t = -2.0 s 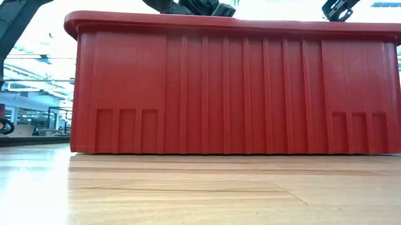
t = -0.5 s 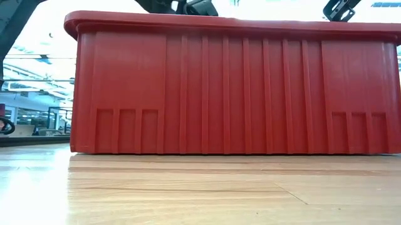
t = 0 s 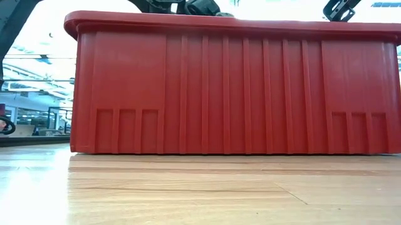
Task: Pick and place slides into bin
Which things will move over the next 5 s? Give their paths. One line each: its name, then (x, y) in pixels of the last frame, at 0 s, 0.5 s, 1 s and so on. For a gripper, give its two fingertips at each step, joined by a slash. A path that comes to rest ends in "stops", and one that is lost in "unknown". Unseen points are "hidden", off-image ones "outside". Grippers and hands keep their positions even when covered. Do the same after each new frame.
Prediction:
left gripper: (207, 91)/(191, 91) (200, 82)/(187, 82) (195, 74)/(183, 74) (207, 89)/(193, 89) (218, 106)/(202, 106) (221, 106)/(207, 106) (222, 103)/(210, 103) (221, 92)/(210, 92) (216, 66)/(207, 66) outside outside

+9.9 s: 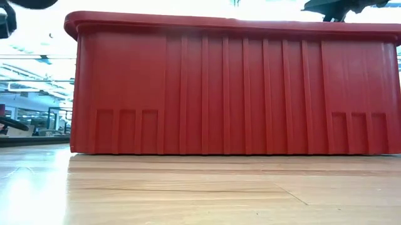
left gripper: outside outside outside outside (163, 59)/(154, 59) (160, 70)/(151, 70) (156, 89)/(147, 89) (154, 103)/(144, 103) (154, 108)/(142, 108) (155, 107)/(143, 107) (163, 97)/(147, 97)
right gripper: (301, 10)/(305, 6) (301, 11)/(305, 6) (301, 11)/(305, 6) (299, 13)/(303, 8) (297, 18)/(301, 13) (295, 18)/(299, 12) (294, 14)/(299, 9) stops

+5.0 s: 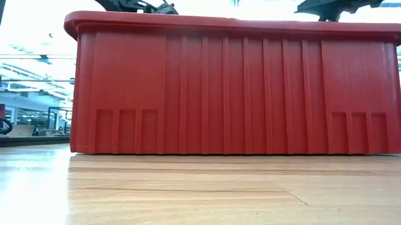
left gripper: (163, 97)/(147, 97) (163, 88)/(147, 88) (163, 94)/(147, 94) (163, 94)/(147, 94) (161, 82)/(145, 82) (162, 86)/(147, 86) (165, 98)/(150, 98) (164, 85)/(148, 85) (163, 75)/(147, 75) outside outside
right gripper: (294, 13)/(298, 7) (293, 10)/(298, 5) (293, 10)/(298, 5) (293, 10)/(298, 5) (293, 10)/(298, 5) (293, 10)/(298, 5) (293, 10)/(298, 5) (293, 10)/(298, 5) (294, 12)/(299, 7) (300, 21)/(304, 17) (303, 25)/(306, 21)

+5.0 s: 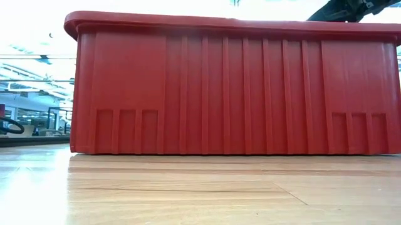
left gripper: outside (113, 2)/(108, 2) (98, 7)/(93, 5) (89, 5)/(85, 4) (86, 2)/(83, 2) stops
right gripper: (303, 25)/(306, 21) (303, 19)/(305, 15) (311, 13)/(314, 8) (313, 13)/(317, 8) stops

